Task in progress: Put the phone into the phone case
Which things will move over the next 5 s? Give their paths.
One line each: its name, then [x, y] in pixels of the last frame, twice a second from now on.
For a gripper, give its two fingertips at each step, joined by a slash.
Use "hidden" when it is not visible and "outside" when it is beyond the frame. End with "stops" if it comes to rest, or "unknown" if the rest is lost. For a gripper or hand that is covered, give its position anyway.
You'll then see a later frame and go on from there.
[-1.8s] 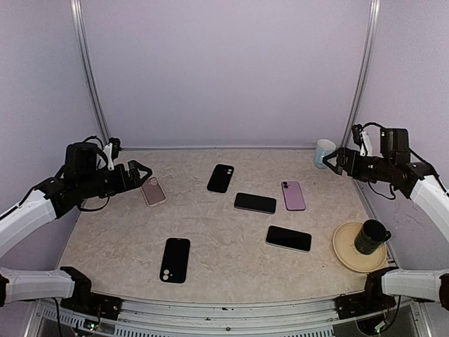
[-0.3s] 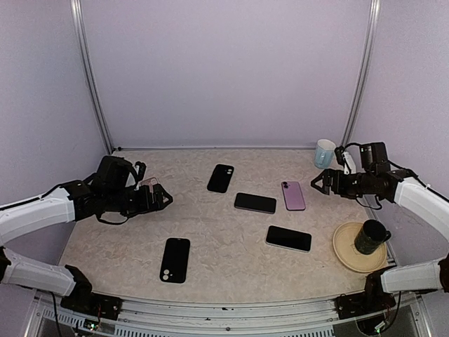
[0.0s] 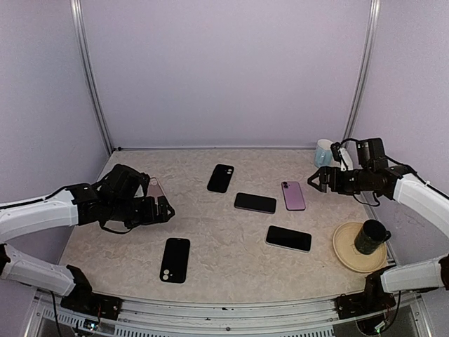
black phone case: [175, 260] [175, 260] [175, 260] [175, 260] [177, 260] [190, 248] [207, 233] [212, 232] [215, 237] [215, 240] [215, 242]
robot's left gripper: [148, 218]/[174, 213] [151, 234]/[173, 230] [156, 245]/[171, 245] [162, 250]/[169, 250] [166, 249]/[167, 249] [186, 234]/[186, 234] [209, 221]/[209, 222] [218, 217]/[219, 217] [224, 224]/[224, 225] [225, 228]/[225, 229] [224, 221]/[227, 236]
robot's right gripper: [309, 181]/[329, 184] [306, 182]/[326, 185] [305, 183]/[326, 185] [306, 183]/[326, 185] [306, 183]/[327, 185] [308, 182]/[328, 184] [309, 184]/[330, 186] [310, 187]/[330, 189] [309, 190]/[329, 193] [307, 193]/[328, 195] [305, 190]/[325, 192]

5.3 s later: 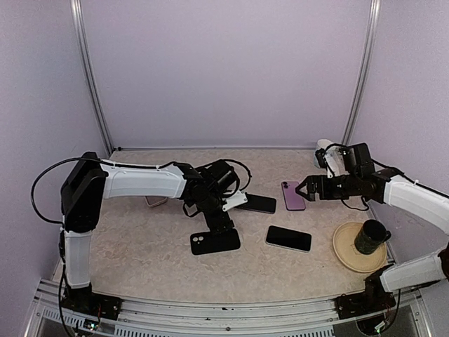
black-screen phone: [255, 203] [255, 203] [255, 203] [255, 203] [255, 203] [255, 203] [255, 204] [254, 205] [253, 203] [244, 200] [233, 209]
robot's left gripper: [220, 210]/[228, 232] [197, 196]/[219, 215] [173, 191]/[202, 197] [165, 200]/[193, 201] [158, 199]/[186, 198] [159, 201]/[188, 201] [160, 203]/[188, 202] [161, 205]/[190, 204] [164, 204]/[190, 199] [175, 203]/[199, 196] [192, 205]/[211, 199]
robot's right gripper: [296, 190]/[317, 190] [275, 196]/[294, 184] [261, 207]/[273, 187] [254, 211]/[260, 190] [248, 211]/[253, 191] [249, 213]/[253, 194] [248, 211]/[251, 196] [247, 211]/[251, 197] [246, 207]/[252, 192] [236, 205]/[241, 188] [221, 219]/[226, 197]

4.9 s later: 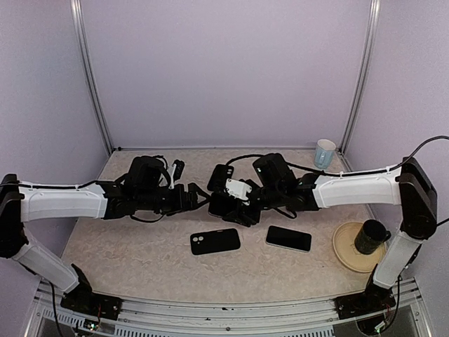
black-screen phone: [234, 209] [228, 209] [227, 210] [226, 209] [220, 205] [212, 197] [210, 190] [212, 190] [214, 190] stops
robot's left gripper: [190, 204]/[209, 199] [201, 203]/[214, 198] [210, 205]/[215, 203] [214, 204]/[216, 203] [208, 202]/[209, 201] [197, 194]/[198, 194] [194, 186]/[195, 186] [196, 188]/[196, 188] [199, 189]/[199, 189] stops
robot's right gripper: [224, 218]/[229, 196] [217, 219]/[222, 196] [216, 219]/[221, 195] [216, 219]/[222, 195] [216, 210]/[228, 179] [220, 190]/[235, 170] [233, 167]/[242, 166] [230, 176]/[233, 181] [221, 187]/[222, 191] [221, 190]/[221, 191] [222, 193]/[222, 193]

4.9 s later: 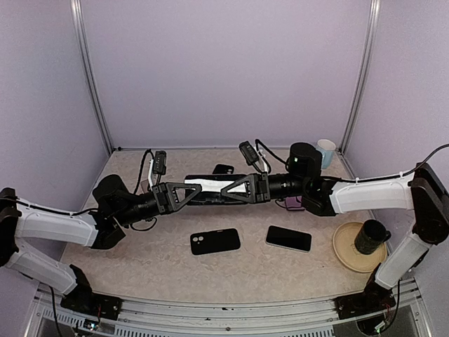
black-screen phone: [215, 190] [217, 192] [218, 201] [219, 214] [221, 226] [221, 230] [222, 233] [222, 235] [221, 237] stops
robot's left gripper: [200, 188]/[200, 187] [196, 190]/[199, 188] [181, 202]/[189, 198] [174, 214]/[184, 207] [174, 227]/[186, 219] [178, 235]/[191, 226] [184, 238]/[198, 230] [188, 244]/[202, 236] [190, 245]/[204, 236] stops
robot's right gripper: [222, 193]/[222, 193] [222, 195]/[222, 195] [223, 204]/[223, 204] [223, 215]/[224, 216] [224, 228]/[225, 228] [224, 231]/[225, 232] [225, 234]/[226, 234] [225, 236]/[226, 236] [224, 237]/[224, 238] [222, 238]/[222, 239] [219, 238]/[220, 239]

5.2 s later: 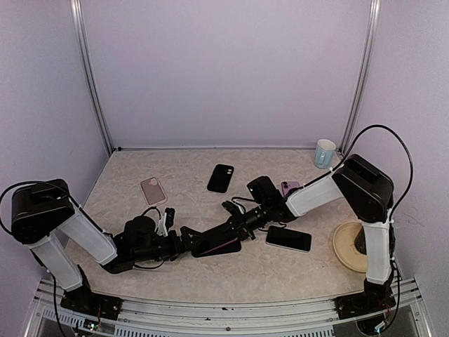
black phone case: [216, 244] [216, 244] [216, 246] [216, 244] [213, 240] [211, 238] [210, 236] stops
black-screen phone: [218, 239] [218, 239] [217, 241] [216, 238] [215, 233] [213, 232] stops
robot's left gripper: [191, 246]/[205, 237] [191, 246]/[205, 236] [190, 244]/[204, 235] [190, 243]/[206, 234] [200, 239]/[212, 231] [205, 238]/[212, 232] [207, 237]/[211, 233] stops

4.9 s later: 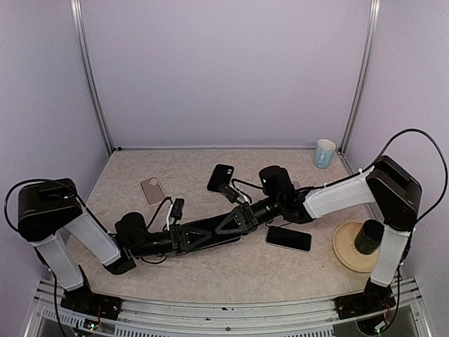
robot's right gripper: [218, 231]/[219, 233] [224, 229]/[226, 230] [232, 222]/[234, 224] [241, 215]/[243, 216] [248, 220]/[247, 222] [250, 221]/[246, 222] [248, 223]/[246, 224] [246, 220]/[245, 220] [244, 226]/[243, 226] stops

